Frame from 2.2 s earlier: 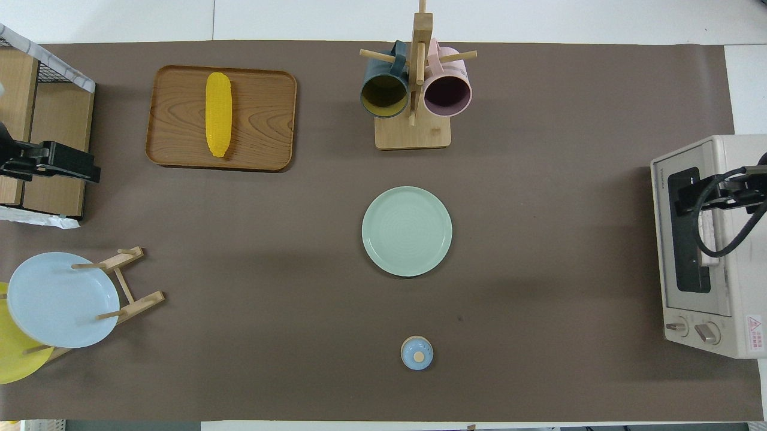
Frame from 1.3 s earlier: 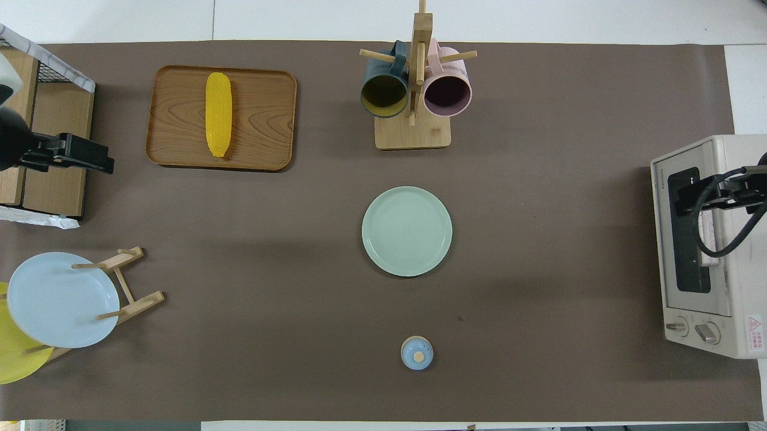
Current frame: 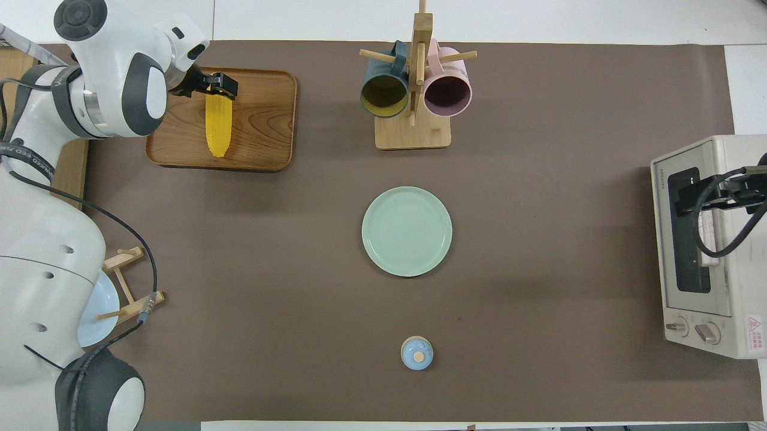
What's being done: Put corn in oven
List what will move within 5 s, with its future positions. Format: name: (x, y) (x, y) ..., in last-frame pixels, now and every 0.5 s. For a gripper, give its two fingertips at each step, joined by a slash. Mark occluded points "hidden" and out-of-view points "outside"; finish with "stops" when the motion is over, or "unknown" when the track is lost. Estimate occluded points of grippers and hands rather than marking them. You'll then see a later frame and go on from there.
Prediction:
yellow corn cob: (218, 114) (218, 114) (220, 117) (262, 152) (340, 213) (395, 246) (403, 247) (404, 244) (400, 236) stops
toaster oven door: (693, 227) (693, 227) (693, 227) (693, 227) (693, 227) (693, 227) (693, 227) (692, 227) (674, 228) (643, 231) (626, 233)
robot's left gripper: (231, 94)/(191, 92) (236, 97)/(203, 95) (231, 97)/(208, 96) (278, 132)/(252, 136) (376, 202)/(350, 205) (412, 221)/(387, 223) (413, 221)/(389, 223) (416, 224)/(375, 227) (347, 191)/(302, 196) (204, 157)/(153, 157) (93, 171)/(33, 168)
robot's right gripper: (748, 206)/(682, 208) (748, 206)/(682, 209) (753, 209)/(687, 211) (727, 193)/(702, 197) (711, 217)/(711, 217) (706, 223)/(706, 223) (715, 224)/(714, 224) (713, 222)/(712, 222) (680, 219)/(680, 219) (593, 210)/(592, 210) (573, 212)/(572, 212)

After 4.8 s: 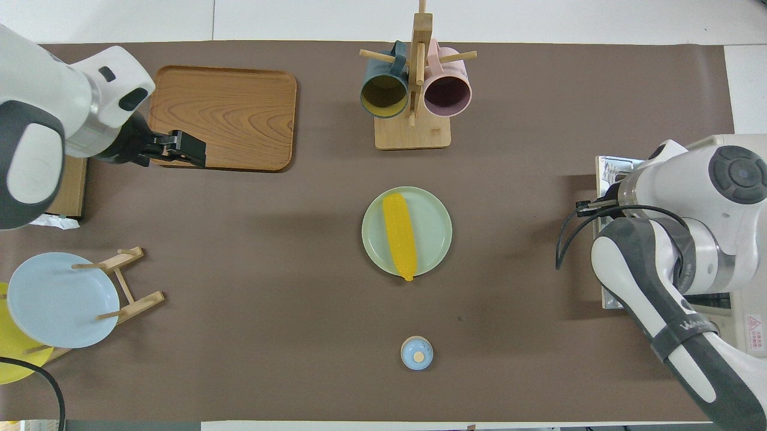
yellow corn cob: (400, 236) (400, 236) (400, 236) (400, 236) hidden hidden hidden hidden hidden (679, 225) hidden
pale green plate: (407, 231) (407, 231) (407, 231) (407, 231) (407, 231) (411, 228) (422, 219) hidden hidden (674, 225) hidden
robot's left gripper: (135, 163)/(79, 159) (62, 188)/outside (59, 179)/outside (57, 168)/outside (60, 171)/outside (51, 176)/outside (52, 177)/outside (55, 178)/outside (55, 178)/outside (47, 182)/outside (49, 196)/outside
robot's right gripper: (576, 213)/(576, 213) (568, 201)/(558, 202) (482, 184)/(450, 185) (380, 203)/(337, 200) (376, 212)/(350, 210) (378, 222)/(363, 220) (400, 203)/(399, 203) (498, 177)/(497, 178) (586, 209)/(585, 209) (631, 222)/(630, 222) (644, 226)/(638, 226)

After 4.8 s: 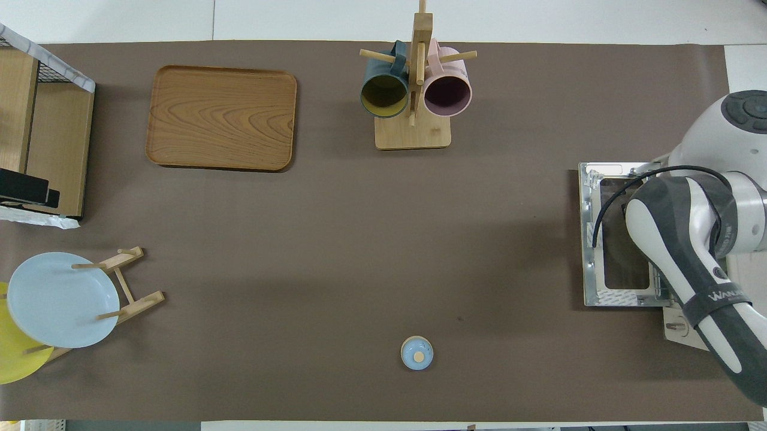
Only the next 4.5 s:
toaster oven door: (622, 233) (622, 233) (622, 233) (622, 233) (622, 233) (644, 230) (680, 228) (692, 227) stops
robot's left gripper: (49, 195)/outside (48, 195)/outside (55, 196)/outside (54, 195)/outside (67, 188)/(2, 186) stops
robot's right gripper: (647, 226)/(645, 227) (651, 222)/(622, 224) (585, 216)/(572, 217) (565, 233)/(565, 233) (577, 233)/(576, 233) (612, 225)/(612, 225) (701, 220)/(697, 221) (724, 212)/(699, 214) (751, 209)/(690, 212) (739, 201)/(673, 206)

